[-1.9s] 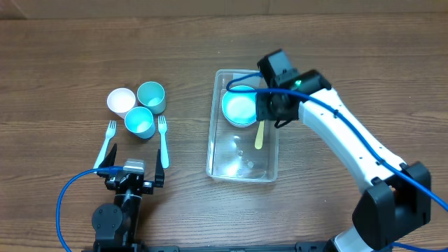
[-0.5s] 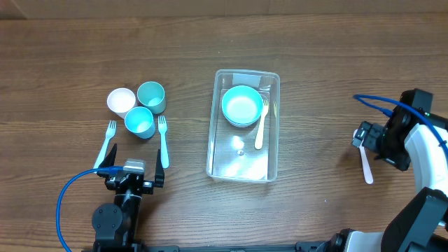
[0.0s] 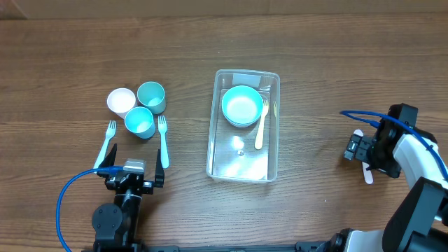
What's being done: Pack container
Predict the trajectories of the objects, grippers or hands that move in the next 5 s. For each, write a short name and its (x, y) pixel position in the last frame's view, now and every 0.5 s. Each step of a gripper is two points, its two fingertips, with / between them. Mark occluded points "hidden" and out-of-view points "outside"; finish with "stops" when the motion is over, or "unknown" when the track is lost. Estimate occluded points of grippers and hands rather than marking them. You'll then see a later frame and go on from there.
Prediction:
white plastic spoon: (363, 157) (348, 153) (342, 151) (342, 151) (341, 152) (341, 146) (318, 113) (276, 113) (266, 119) (266, 123) (265, 128)
robot's right gripper: (349, 154)/(381, 167) (328, 146)/(354, 155) (323, 149)/(347, 157) (335, 146)/(355, 152) (339, 148)/(345, 149) (342, 146)/(344, 147) (324, 106)/(328, 107) (265, 112)/(269, 112) (265, 112)/(270, 111) (274, 109)/(290, 109) (341, 103)/(375, 120)

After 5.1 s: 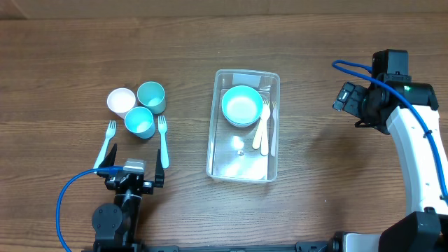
blue plastic cup: (140, 122) (140, 122) (140, 122) (140, 122) (140, 122) (140, 122) (140, 122) (140, 122) (137, 119) (135, 116) (160, 103)
robot's left gripper: (118, 145)/(157, 150) (136, 141)/(173, 154) (117, 124)/(157, 128) (142, 122)/(160, 123) (139, 121)/(162, 123) (143, 120)/(160, 123) (151, 117)/(165, 120) (146, 121)/(160, 125) (150, 127)/(155, 128) (149, 129)/(149, 129) (175, 105)/(175, 105)

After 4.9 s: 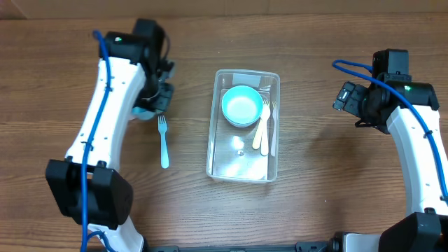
blue plastic cup: (144, 106) (190, 99) hidden (239, 142) (242, 162) (243, 162) (243, 162) (243, 162) hidden hidden hidden
robot's left gripper: (157, 108)/(157, 108) (229, 111)/(229, 111) (238, 133)/(238, 133) (236, 136)/(238, 137) (234, 133)/(240, 137) (236, 127)/(257, 144) (255, 146)/(270, 158) (249, 148)/(261, 156) (243, 153)/(258, 163) (245, 154)/(259, 163) (240, 153)/(248, 158)

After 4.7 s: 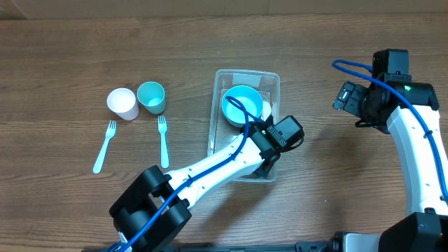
robot's left gripper: (243, 153)/(254, 161) (238, 151)/(244, 155) (236, 144)/(239, 146) (240, 143)/(250, 151) (241, 144)/(252, 153) (241, 145)/(250, 155) (241, 142)/(251, 152) (234, 142)/(242, 150) (229, 139)/(232, 143) (226, 129)/(227, 129) (224, 123)/(224, 123)

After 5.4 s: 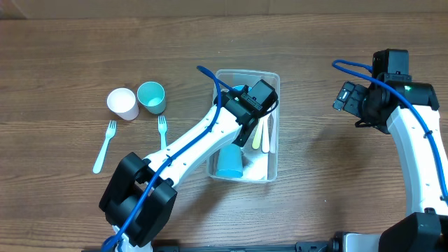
blue plastic cup: (230, 161) (241, 162) (253, 163) (250, 163) (245, 162) (242, 162) (248, 150) (248, 147) (249, 145) (250, 142) (250, 137)
robot's left gripper: (223, 129)/(223, 129) (239, 139)/(250, 152) (249, 148)/(256, 162) (249, 154)/(252, 174) (249, 154)/(251, 172) (240, 153)/(242, 171) (246, 137)/(249, 155) (244, 133)/(249, 149) (242, 134)/(245, 142) (244, 134)/(245, 134) (238, 126)/(239, 126)

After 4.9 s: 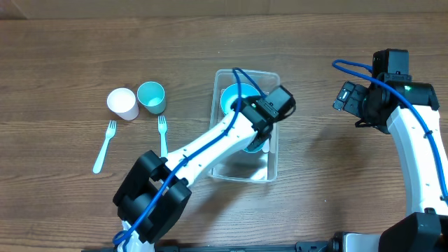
blue plastic cup: (252, 138) (244, 134) (243, 133) (243, 133) (243, 133) (243, 133) (242, 133) (243, 136) (243, 137) (239, 138) (236, 141)
robot's left gripper: (242, 128)/(243, 128) (232, 127)/(234, 128) (224, 125)/(237, 130) (226, 118)/(231, 119) (225, 126)/(231, 127) (227, 130)/(233, 131) (229, 131)/(232, 131) (230, 135)/(230, 135) (229, 136)/(229, 136) (225, 138)/(225, 138) (222, 141)/(222, 141)

